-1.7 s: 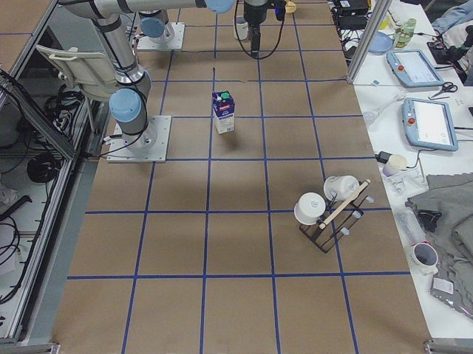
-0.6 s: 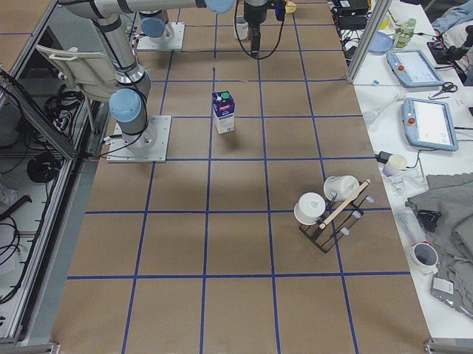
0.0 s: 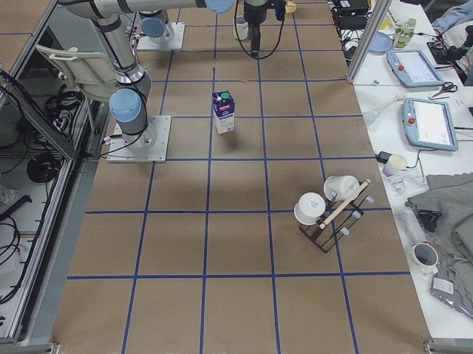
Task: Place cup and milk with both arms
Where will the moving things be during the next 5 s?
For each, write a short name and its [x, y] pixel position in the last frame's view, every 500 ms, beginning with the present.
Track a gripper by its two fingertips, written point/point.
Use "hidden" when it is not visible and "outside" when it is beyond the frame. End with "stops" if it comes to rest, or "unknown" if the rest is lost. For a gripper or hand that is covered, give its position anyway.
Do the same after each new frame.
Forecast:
white cup: [241, 28] [241, 28] [241, 28] [241, 28] [241, 28] [241, 28] [245, 27] [252, 25] [258, 23] [267, 25] [274, 33]
robot's left gripper: outside outside outside outside [237, 2]/[243, 10] [235, 10]/[242, 17] [234, 15]/[241, 23] [235, 21]/[239, 25] [244, 20]/[245, 20] [259, 16]/[260, 16] [267, 24]/[268, 24]

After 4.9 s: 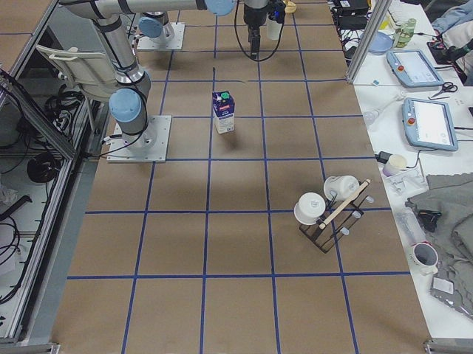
white cup: [274, 28] [274, 44] [274, 60] [272, 70] [269, 72] stops
blue and white milk carton: [223, 112] [223, 112] [223, 112] [223, 112] [223, 112] [223, 112] [223, 113] [232, 108] [247, 100] [257, 92] [266, 85]
robot's left gripper: [266, 20]/[266, 21] [271, 37]/[271, 37] [269, 56]/[269, 57] [265, 63]/[266, 63] [261, 64]/[262, 65] [263, 48]/[271, 56] [269, 13]/[276, 23] outside/[275, 4] outside outside outside
robot's right gripper: [251, 43]/[253, 58] [251, 44]/[253, 59] [251, 45]/[253, 60] [247, 59]/[248, 73] [233, 79]/[238, 93] [223, 91]/[228, 104] [220, 96]/[224, 106] [223, 97]/[226, 103] [244, 84]/[245, 89] [269, 71]/[269, 76] [273, 67]/[272, 73]

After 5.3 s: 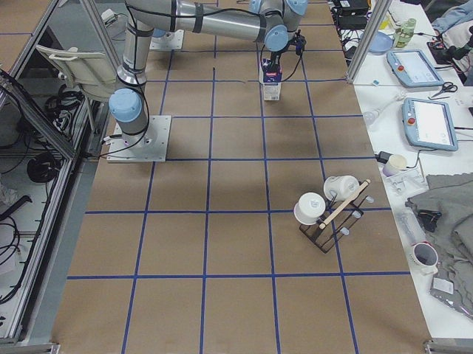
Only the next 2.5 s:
robot's right gripper: [270, 67]/[270, 73] [271, 63]/[271, 72] [277, 46]/[277, 60] [262, 41]/[263, 56] [254, 42]/[256, 57] [254, 41]/[256, 57]

